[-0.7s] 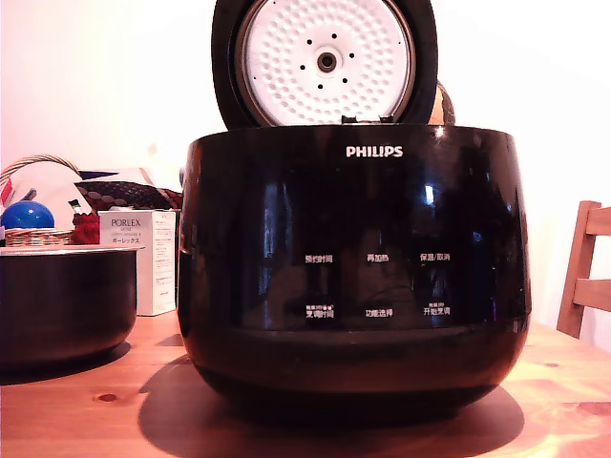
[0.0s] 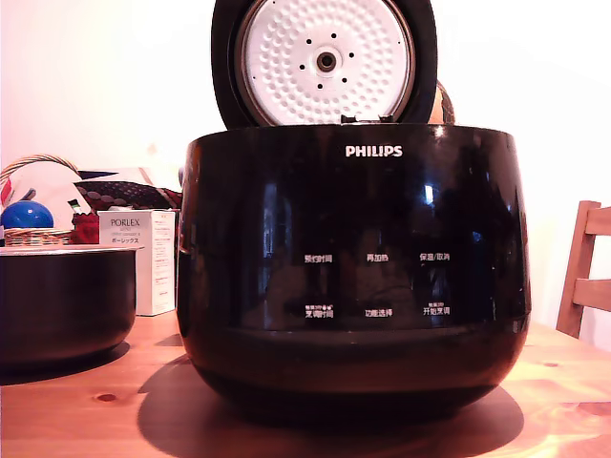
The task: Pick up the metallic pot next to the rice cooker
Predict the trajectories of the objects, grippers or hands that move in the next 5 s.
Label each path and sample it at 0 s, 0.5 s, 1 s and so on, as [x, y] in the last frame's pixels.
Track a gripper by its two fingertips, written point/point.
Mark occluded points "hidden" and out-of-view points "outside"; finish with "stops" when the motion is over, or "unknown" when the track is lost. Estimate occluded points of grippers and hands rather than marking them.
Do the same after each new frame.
dark metallic pot: [52, 307] [52, 307] [52, 307] [51, 308] [50, 309] [53, 304] [56, 299] [58, 296] [54, 300] [50, 305] [48, 307]
black robot gripper: outside outside outside outside [23, 303]/[29, 279] [34, 287]/[39, 266] [45, 270]/[49, 254] [53, 259]/[57, 247] [51, 273]/[56, 258] [50, 286]/[54, 270] [49, 294]/[53, 277]

